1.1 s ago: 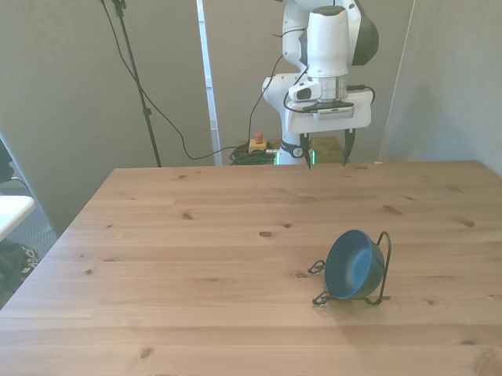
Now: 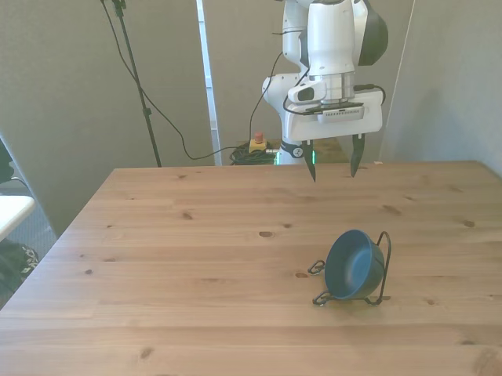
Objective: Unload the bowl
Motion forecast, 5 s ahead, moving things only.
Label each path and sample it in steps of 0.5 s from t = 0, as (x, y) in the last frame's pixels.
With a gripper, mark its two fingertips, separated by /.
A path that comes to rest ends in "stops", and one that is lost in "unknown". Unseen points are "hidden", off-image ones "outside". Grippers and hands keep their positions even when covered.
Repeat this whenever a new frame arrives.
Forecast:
gripper: (316, 177)/(351, 173) (318, 195)/(358, 189) (332, 214)/(373, 201) (336, 226)/(377, 208) (332, 226)/(374, 209) (320, 235)/(361, 218) (333, 251)/(372, 228) (337, 255)/(375, 230) (342, 254)/(373, 231) (355, 243)/(371, 230) (363, 238)/(366, 235)

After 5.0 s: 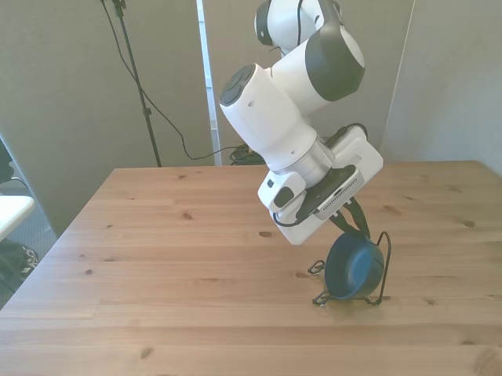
blue bowl: (354, 265) (355, 263) (357, 225) (343, 204) (315, 208) (301, 214) (296, 220) stops
gripper: (363, 238)/(366, 235) (365, 234)/(365, 234) (365, 196)/(365, 196) (359, 165)/(359, 165) (328, 185)/(328, 185) (320, 197)/(320, 197) (317, 206)/(317, 206) (314, 208)/(314, 208) (315, 211)/(319, 208) (312, 213)/(326, 204) (310, 204)/(336, 191)

